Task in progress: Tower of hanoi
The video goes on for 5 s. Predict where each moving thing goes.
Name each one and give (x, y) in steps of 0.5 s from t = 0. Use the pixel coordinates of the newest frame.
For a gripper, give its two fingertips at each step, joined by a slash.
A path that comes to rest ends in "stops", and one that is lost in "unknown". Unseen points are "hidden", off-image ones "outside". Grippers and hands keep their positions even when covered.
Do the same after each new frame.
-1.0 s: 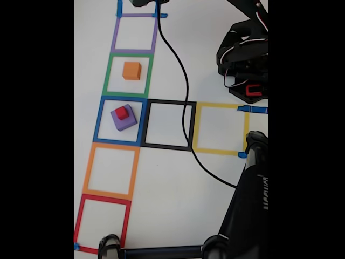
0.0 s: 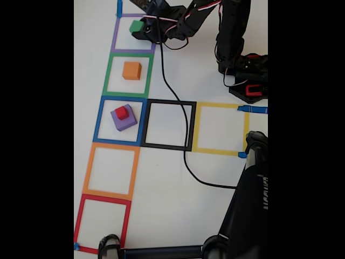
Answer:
green cube: (137, 28) (138, 30) (139, 32) stops
black robot gripper: (132, 34)/(140, 22) (134, 36)/(142, 24) (134, 32)/(141, 21) (134, 24)/(138, 15) (137, 20)/(138, 13) (140, 27)/(140, 19) (140, 45)/(139, 38) (137, 81)/(132, 64) (129, 116)/(121, 88) (130, 121)/(122, 94) (128, 124)/(120, 97)

